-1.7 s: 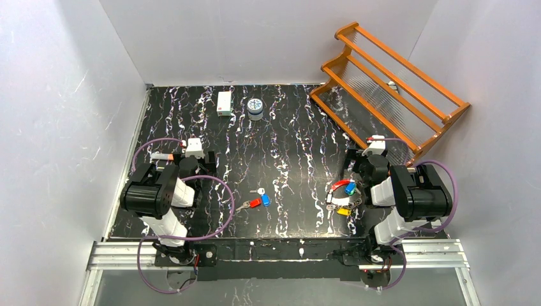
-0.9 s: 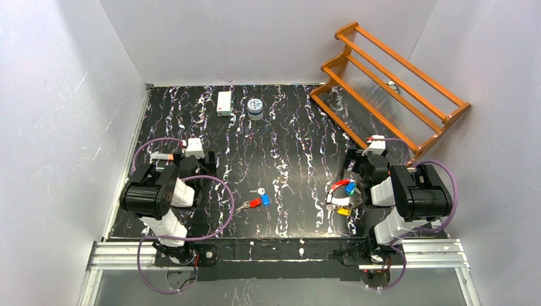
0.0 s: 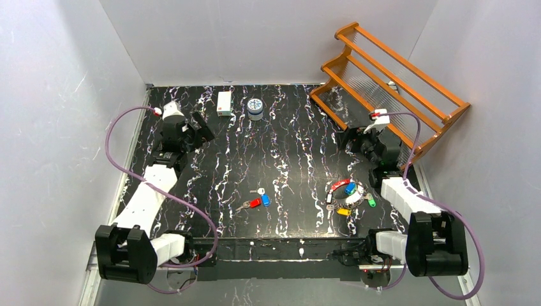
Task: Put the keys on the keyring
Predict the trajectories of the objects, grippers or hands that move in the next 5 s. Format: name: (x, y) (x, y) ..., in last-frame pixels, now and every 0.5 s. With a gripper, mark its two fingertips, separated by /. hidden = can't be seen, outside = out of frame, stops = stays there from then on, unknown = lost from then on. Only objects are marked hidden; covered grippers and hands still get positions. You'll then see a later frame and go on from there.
large keyring with colored key tags: (345, 195) (345, 195) (340, 193) (334, 190) (325, 187) (312, 182) (299, 177) (295, 176) (293, 176) stops
robot's left gripper: (191, 141)/(210, 129) (216, 168)/(232, 156) (217, 177)/(234, 167) (219, 177)/(235, 166) (237, 176)/(254, 167) (248, 174)/(265, 167) (273, 169)/(286, 166) (285, 176)/(294, 175) (273, 180)/(287, 179) (269, 183)/(284, 182) (266, 180)/(279, 180)
robot's right gripper: (337, 132)/(358, 130) (332, 147)/(350, 153) (318, 174)/(336, 182) (321, 182)/(340, 192) (277, 172)/(294, 175) (291, 170)/(307, 173) (301, 174)/(316, 179) (290, 161)/(302, 165) (287, 164)/(303, 165) (304, 169)/(320, 171) (299, 185)/(307, 186)

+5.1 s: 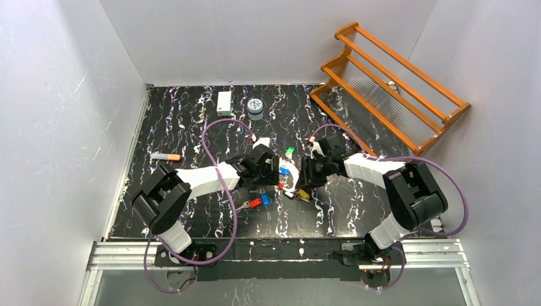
large keyring with colored key tags: (288, 177) (287, 177) (287, 177) (282, 175) (280, 175) stops
robot's left gripper: (264, 179)/(278, 179) (258, 174)/(273, 173) (265, 175)/(278, 174) (265, 176)/(278, 175) (257, 171)/(271, 170) (256, 175)/(270, 175) (259, 178)/(273, 179) stops
robot's right gripper: (295, 187)/(302, 188) (293, 180)/(307, 180) (298, 177)/(311, 178) (294, 180)/(298, 180) (288, 175)/(293, 174) (294, 168)/(300, 167) (288, 175)/(295, 175) (287, 175)/(295, 175) (284, 190)/(291, 191) (281, 162)/(290, 162) (287, 168)/(296, 167)

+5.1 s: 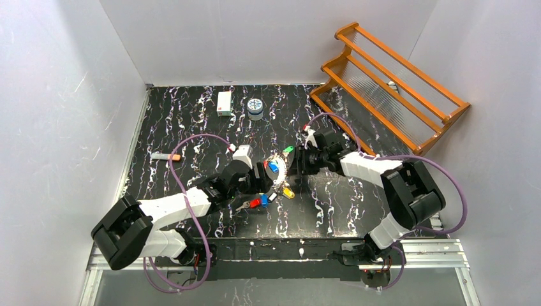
robot's left gripper: (258, 181)/(272, 181) (258, 182)/(272, 181) (257, 183)/(271, 182) (259, 185)/(271, 184) (274, 184)/(282, 184) (283, 185)/(287, 185) (273, 194)/(276, 194) (266, 186)/(270, 186) (264, 183)/(267, 183) stops
robot's right gripper: (287, 173)/(295, 173) (283, 181)/(287, 182) (273, 175)/(276, 175) (282, 179)/(284, 179) (285, 182)/(286, 182) (286, 183)/(286, 183) (287, 182)/(287, 182) (289, 179)/(292, 179) (282, 189)/(283, 189) (282, 194)/(282, 194) (267, 202)/(267, 202)

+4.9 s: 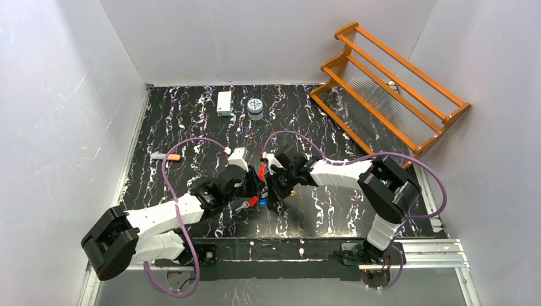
robot's right gripper: (268, 203)/(268, 203) (276, 182)/(279, 182) (273, 182)/(277, 182) (272, 185)/(275, 185) (272, 182)/(276, 181) (267, 181)/(270, 180) (269, 183)/(273, 182) (268, 185)/(270, 184) (267, 186)/(269, 185) (268, 180)/(274, 178) (271, 184)/(274, 183)

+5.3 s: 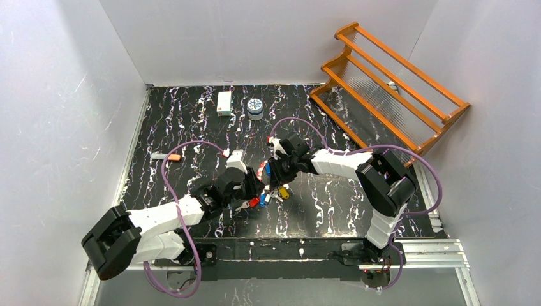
robot's right gripper: (270, 187)/(273, 186) (269, 188)/(272, 186) (267, 186)/(269, 186) (267, 185)/(271, 184) (266, 187)/(269, 186) (263, 185)/(267, 184) (261, 184)/(262, 183) (263, 180)/(263, 180) (270, 184)/(276, 181) (265, 184)/(271, 182) (263, 185)/(267, 183)

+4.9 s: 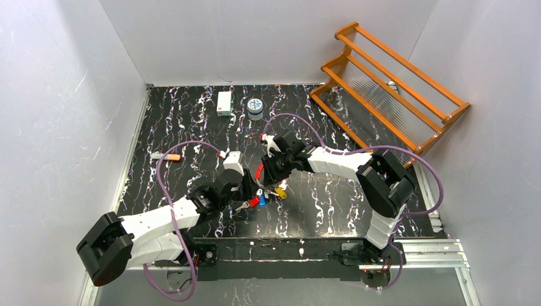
large keyring with colored key tags: (268, 177) (268, 177) (268, 177) (269, 181) (270, 190) (272, 200) (272, 200) (275, 195) (286, 172) (288, 169) (276, 175)
robot's left gripper: (253, 186)/(258, 185) (253, 185)/(258, 185) (253, 184)/(257, 183) (246, 171)/(251, 172) (251, 169)/(258, 172) (264, 178)/(269, 185) (272, 188)/(274, 196) (272, 194)/(274, 199) (263, 181)/(267, 187) stops
robot's right gripper: (264, 185)/(268, 183) (261, 189)/(265, 187) (267, 185)/(267, 185) (272, 177)/(272, 177) (278, 185)/(278, 185) (285, 199)/(285, 199) (284, 199)/(284, 199) (285, 189)/(285, 189) (291, 157)/(291, 157) (291, 162)/(291, 162) (281, 168)/(281, 168)

